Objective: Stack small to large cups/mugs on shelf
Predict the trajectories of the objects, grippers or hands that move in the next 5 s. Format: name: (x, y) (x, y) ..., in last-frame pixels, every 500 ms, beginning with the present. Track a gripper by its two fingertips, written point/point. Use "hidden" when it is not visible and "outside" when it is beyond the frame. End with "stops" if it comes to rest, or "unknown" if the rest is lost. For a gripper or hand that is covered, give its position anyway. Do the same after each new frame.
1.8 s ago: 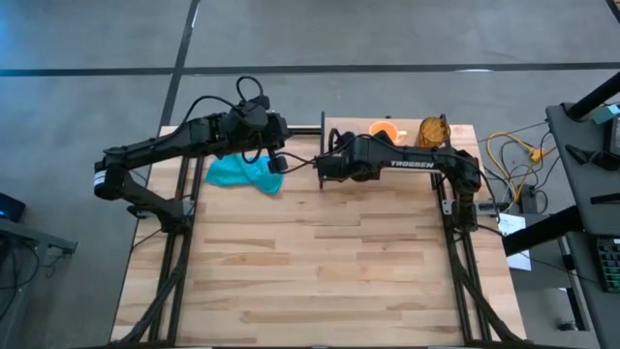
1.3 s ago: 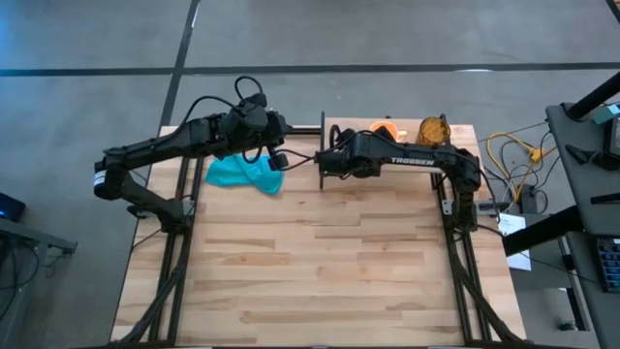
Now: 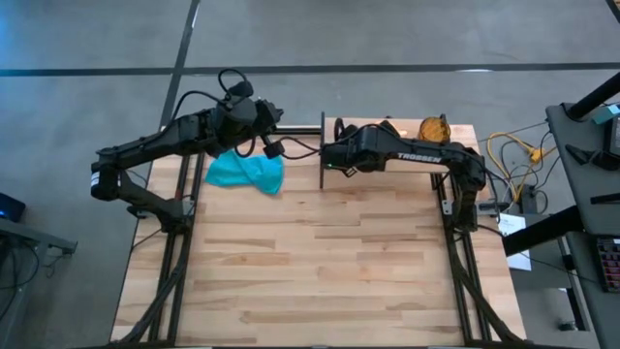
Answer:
robot's left gripper: (282, 110)/(282, 110) (282, 110)/(282, 110) (283, 110)/(283, 110) (283, 110)/(283, 110) (283, 110)/(283, 110) (283, 110)/(283, 110) (282, 110)/(282, 110) (282, 110)/(282, 110) (258, 100)/(258, 100) (214, 96)/(214, 96) (183, 116)/(183, 116)
robot's right gripper: (367, 144)/(367, 144) (360, 152)/(360, 152) (356, 154)/(356, 154) (359, 154)/(359, 154) (363, 150)/(363, 150) (370, 145)/(370, 145) (367, 147)/(367, 147) (360, 155)/(360, 155) (368, 159)/(368, 158) (403, 153)/(403, 153) (417, 169)/(417, 169)

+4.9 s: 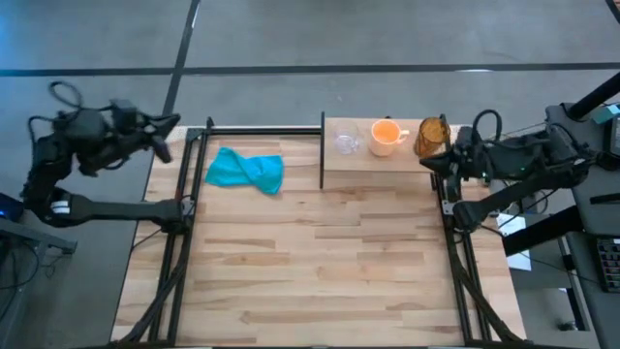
robot's left gripper: (189, 115)/(189, 115) (162, 128)/(162, 128) (178, 149)/(178, 149) (199, 155)/(199, 155) (225, 165)/(225, 165) (240, 172)/(240, 172) stops
robot's right gripper: (419, 161)/(419, 160) (422, 186)/(422, 186) (425, 201)/(425, 200) (409, 210)/(408, 210) (402, 215)/(402, 214) stops

